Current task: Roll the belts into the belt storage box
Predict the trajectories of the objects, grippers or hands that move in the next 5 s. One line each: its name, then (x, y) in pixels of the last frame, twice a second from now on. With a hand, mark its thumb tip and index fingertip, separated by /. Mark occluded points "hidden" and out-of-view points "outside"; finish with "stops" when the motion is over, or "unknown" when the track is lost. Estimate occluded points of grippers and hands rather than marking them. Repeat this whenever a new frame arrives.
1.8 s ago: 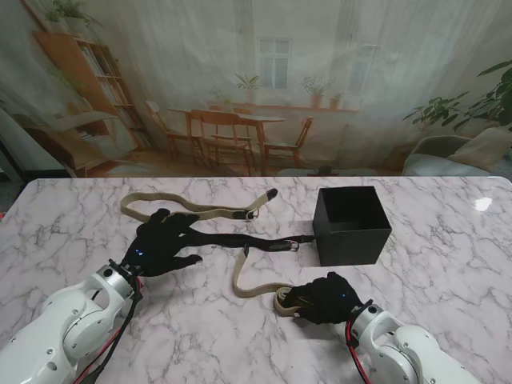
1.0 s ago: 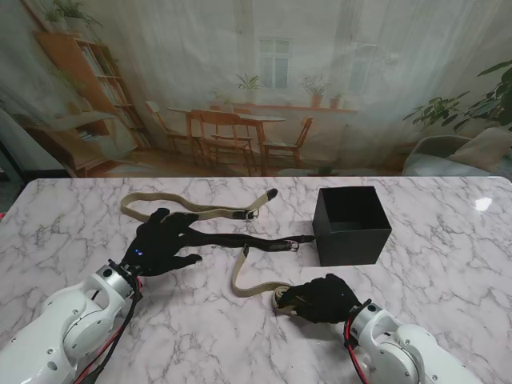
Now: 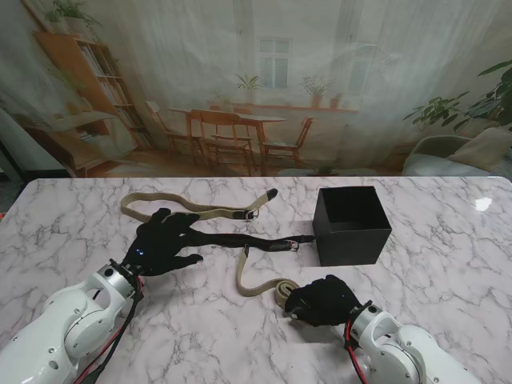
tan woven belt: (282, 294) (285, 295) (287, 296) (286, 299) (286, 301) (282, 302) (290, 301) (298, 300) (304, 299) stops
right robot hand: (292, 316)/(286, 310) (307, 321)/(287, 313) (317, 325)/(288, 317) (312, 333)/(291, 320) (307, 340)/(293, 324) (302, 341)/(291, 326) (307, 342)/(297, 323) (312, 344)/(302, 320) (316, 345)/(306, 318) (320, 348)/(305, 320) (324, 347)/(306, 319)

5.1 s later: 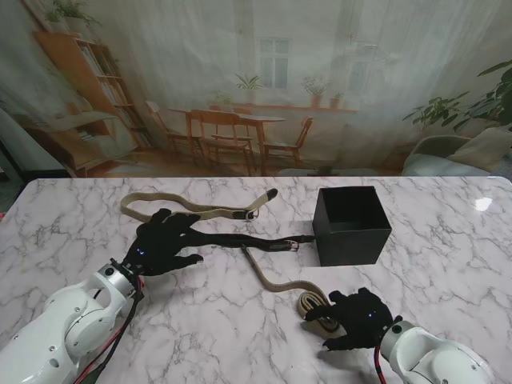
tan woven belt: (306, 301) (307, 304) (308, 305) (308, 306) (307, 307) (305, 308) (302, 307) (301, 308) (301, 310) stops
right robot hand: (324, 346)/(306, 318) (338, 316)/(309, 299) (345, 316)/(303, 303) (336, 320)/(298, 311) (327, 325)/(297, 312) (319, 330)/(297, 310) (315, 326)/(293, 307) (313, 326)/(291, 307) (311, 332)/(295, 309) (308, 327)/(289, 309) (306, 334)/(293, 309)

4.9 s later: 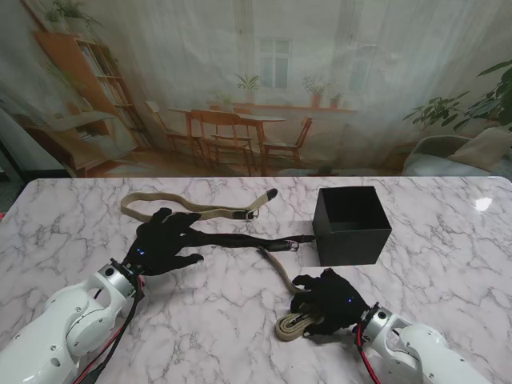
right robot hand: (305, 333)/(292, 310) (310, 340)/(296, 305) (311, 338)/(301, 288) (312, 340)/(310, 286) (301, 335)/(301, 291) (310, 324)/(307, 291) (312, 323)/(310, 290) (312, 326)/(312, 289) (311, 328)/(311, 289) (310, 324)/(309, 291) (310, 321)/(307, 291)

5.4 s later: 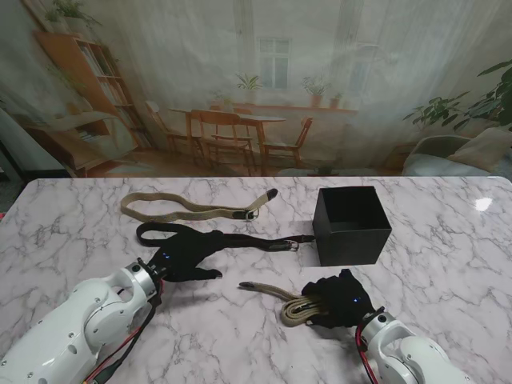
left robot hand: (221, 275)/(223, 237) (239, 288)/(245, 264) (242, 291)/(246, 279) (243, 304)/(245, 296) (252, 316)/(255, 308) (265, 326)/(270, 316) (268, 327)/(277, 315) (269, 326)/(279, 313) (271, 324)/(280, 312) (263, 320)/(271, 306) (241, 310)/(248, 294)
right robot hand: (307, 322)/(302, 293) (303, 323)/(298, 294) (300, 324)/(296, 294) (297, 321)/(296, 291) (295, 318)/(296, 289) (294, 317)/(297, 287) (292, 316)/(295, 286) (289, 319)/(293, 286) (285, 325)/(291, 286) (285, 325)/(290, 285) (291, 317)/(292, 282)

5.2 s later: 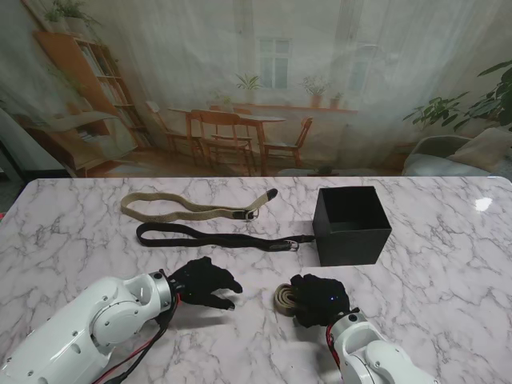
tan woven belt: (298, 301) (299, 302) (303, 301) (317, 280) (344, 229) (352, 201) (346, 206) (342, 210) (343, 219) (345, 228) (345, 228)
left robot hand: (234, 307)/(241, 290) (223, 296)/(230, 278) (219, 290)/(224, 272) (211, 280)/(216, 262) (199, 270)/(202, 251) (195, 269)/(198, 250) (195, 269)/(198, 250) (196, 269)/(198, 249) (197, 268)/(199, 249) (198, 267)/(199, 248) (198, 264)/(199, 243)
right robot hand: (293, 314)/(292, 281) (293, 316)/(294, 280) (297, 316)/(300, 279) (310, 293)/(314, 258) (343, 244)/(340, 206) (355, 216)/(346, 177) (353, 219)/(337, 185) (349, 218)/(335, 185) (351, 213)/(342, 180) (353, 208)/(350, 175) (327, 232)/(322, 194)

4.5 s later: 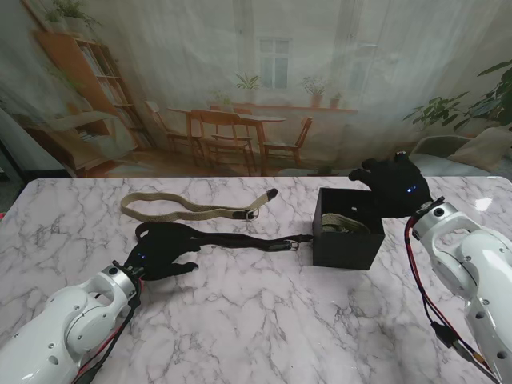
left robot hand: (198, 267)/(199, 248) (198, 264)/(199, 243) (198, 260)/(197, 240) (199, 263)/(199, 242) (200, 264)/(201, 244) (198, 263)/(200, 243) (199, 263)/(198, 236) (195, 261)/(188, 220) (181, 258)/(173, 213) (169, 255)/(163, 212) (161, 253)/(157, 216)
right robot hand: (353, 208)/(350, 175) (327, 232)/(322, 194) (285, 266)/(281, 229) (274, 278)/(272, 247) (281, 278)/(279, 250) stops

